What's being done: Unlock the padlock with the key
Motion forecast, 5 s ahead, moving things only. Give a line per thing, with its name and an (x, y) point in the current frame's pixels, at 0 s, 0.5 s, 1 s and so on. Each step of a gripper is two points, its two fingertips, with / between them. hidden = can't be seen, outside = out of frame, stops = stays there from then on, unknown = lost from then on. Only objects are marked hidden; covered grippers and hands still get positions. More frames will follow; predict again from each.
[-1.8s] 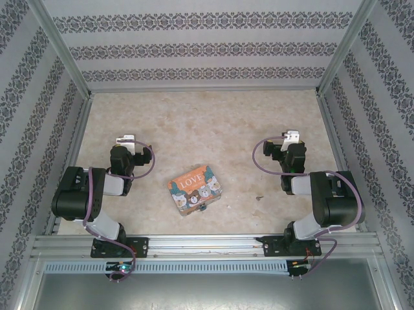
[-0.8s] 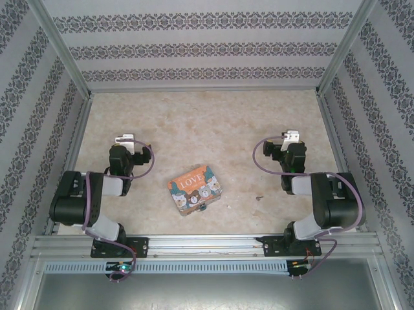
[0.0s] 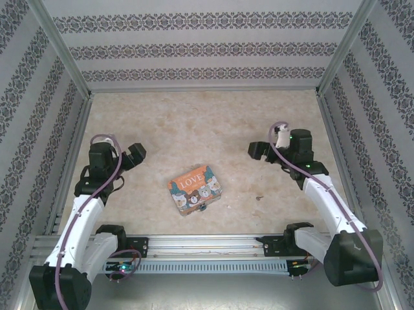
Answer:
orange LOVE tin box: (195, 190) (195, 190) (200, 189) (203, 181) (201, 171) (200, 166) stops
small blue padlock: (202, 207) (202, 207) (206, 207) (203, 200) (196, 188) (193, 181) stops
robot's left gripper: (122, 159)/(141, 149) (155, 188)/(172, 178) (175, 193)/(192, 183) (182, 181)/(198, 169) (184, 156)/(199, 145) (185, 148)/(199, 138) (167, 134)/(183, 126) (156, 140)/(173, 132) (155, 141)/(172, 133) (154, 141)/(171, 132) (151, 139)/(169, 130)
robot's right gripper: (250, 146)/(268, 148) (219, 176)/(234, 175) (209, 180)/(224, 179) (208, 177)/(224, 177) (206, 172)/(222, 174) (211, 166)/(229, 168) (234, 167)/(252, 168) (246, 191)/(262, 191) (249, 197)/(259, 196) (252, 200)/(257, 199) (255, 196)/(255, 196)

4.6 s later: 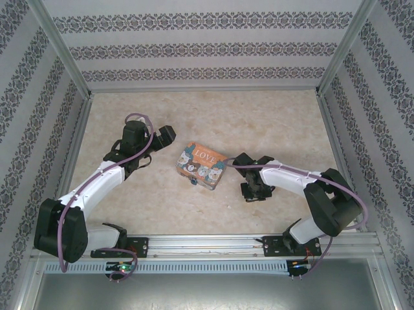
small metal key: (259, 198) hidden hidden hidden (226, 123) (221, 119) (219, 119) (218, 120) (217, 122) (215, 124) (201, 125)
robot's left gripper: (154, 141)/(171, 132) (151, 139)/(169, 130) (155, 131)/(172, 123) (170, 125)/(178, 116) (191, 120)/(193, 109) (216, 119)/(216, 108) (222, 117)/(222, 109) (219, 116)/(220, 110) (219, 117)/(219, 115) (214, 118)/(214, 118) (196, 114)/(196, 114)
robot's right gripper: (252, 199)/(257, 199) (255, 192)/(255, 192) (245, 161)/(245, 160) (234, 138)/(234, 138) (227, 124)/(227, 124) (223, 122)/(223, 122) (221, 121)/(221, 121) (222, 123)/(222, 123) (222, 123)/(222, 123) (226, 123)/(224, 125) (233, 133)/(237, 133)

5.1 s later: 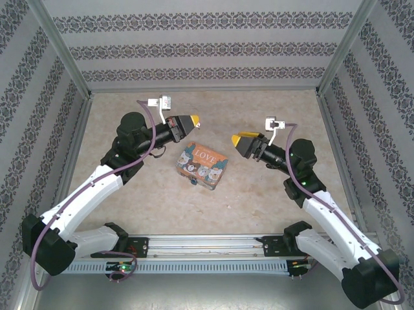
small metal key: (199, 125) (201, 135) (203, 136) (203, 136) (203, 137) (204, 137) (210, 138) (210, 138) (208, 136) (205, 135) (202, 134)
robot's left gripper: (198, 118)/(198, 118) (203, 127)/(203, 127) (204, 128)/(204, 128) (205, 129)/(205, 129) (205, 130)/(205, 130) (205, 129)/(205, 129) (183, 118)/(191, 118) (180, 131)/(190, 120) (197, 137)/(204, 125) (201, 131)/(203, 126) (202, 130)/(202, 130)
robot's right gripper: (233, 136)/(238, 134) (226, 145)/(237, 135) (215, 149)/(223, 137) (206, 142)/(210, 134) (202, 139)/(203, 137) (202, 138)/(203, 138) (212, 142)/(212, 142) (214, 140)/(214, 140) (213, 135)/(213, 134) (210, 133)/(210, 133) (209, 135)/(209, 133)

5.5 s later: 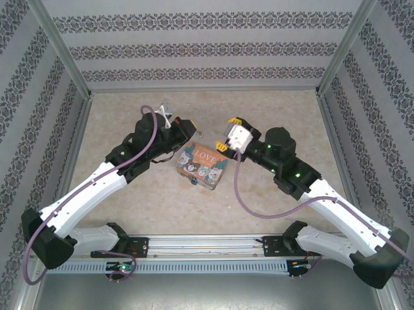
small metal key: (200, 134) (203, 137) (206, 140) (207, 139) (208, 139) (212, 142) (214, 154) (211, 162) (205, 160) stops
robot's left gripper: (195, 126)/(195, 126) (198, 126)/(198, 126) (207, 132)/(207, 132) (208, 131)/(208, 131) (208, 130)/(208, 130) (196, 125)/(201, 128) (172, 158)/(184, 161) (175, 178)/(186, 181) (178, 177)/(189, 181) (181, 177)/(191, 181) (186, 177)/(194, 179)
robot's right gripper: (217, 140)/(228, 123) (221, 131)/(226, 125) (213, 138)/(214, 135) (209, 143)/(209, 142) (208, 142)/(208, 142) (215, 144)/(215, 144) (217, 159)/(217, 159) (209, 166)/(209, 166) (206, 164)/(206, 164) stops

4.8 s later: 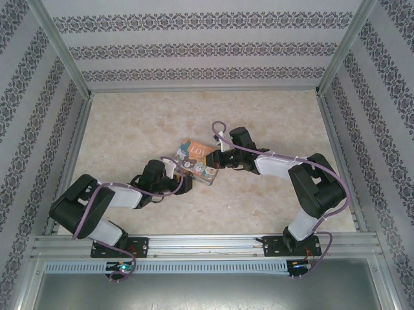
orange LOVE tin box: (197, 162) (199, 160) (199, 160) (201, 158) (202, 156) (203, 154) (204, 152) stops
small blue padlock: (191, 177) hidden hidden hidden hidden hidden (202, 167) stops
small metal key: (203, 159) (204, 158) (204, 158) (204, 157) (208, 165) (211, 172) (215, 180) (212, 175) (211, 173) (210, 171) (209, 170)
robot's left gripper: (184, 179)/(193, 182) (189, 176)/(196, 178) (193, 177)/(199, 178) (194, 175)/(197, 175) (198, 174)/(200, 174) (201, 171)/(203, 170) stops
robot's right gripper: (204, 162)/(205, 162) (205, 161)/(205, 161) (205, 161)/(205, 161) (205, 160)/(206, 160) (214, 154)/(214, 154) (219, 182)/(219, 182) (215, 184)/(215, 184) (213, 179)/(213, 179) (212, 178)/(212, 178) (211, 176)/(211, 176) (211, 174)/(211, 174)

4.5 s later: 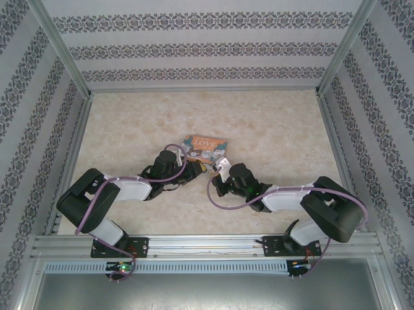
orange LOVE tin box: (204, 150) (204, 150) (203, 149) (201, 148) (200, 147) (200, 147) (201, 147) (201, 149) (200, 151) (198, 152) (196, 153)
small blue padlock: (203, 165) (204, 165) (203, 164) (202, 163) (202, 162) (202, 163) (202, 164) (201, 167) (199, 170) (197, 171) (196, 173)
small metal key: (210, 171) (209, 170) (208, 169) (207, 168) (206, 167) (206, 167) (206, 169) (205, 171) (203, 173) (202, 174) (201, 176)
robot's left gripper: (202, 170)/(204, 169) (202, 170)/(204, 169) (202, 169)/(203, 168) (200, 168)/(202, 167) (200, 167)/(202, 165) (199, 167)/(201, 166) (200, 170)/(202, 169) (200, 172)/(204, 168) (187, 170)/(193, 165) (173, 169)/(179, 163) (175, 176)/(181, 169)
robot's right gripper: (211, 176)/(212, 176) (211, 174)/(211, 174) (210, 173)/(210, 173) (208, 172)/(208, 172) (205, 169)/(205, 169) (205, 170)/(205, 170) (205, 173)/(206, 173) (206, 174)/(206, 174) (204, 175)/(204, 175) (202, 174)/(203, 174) (201, 177)/(201, 177)

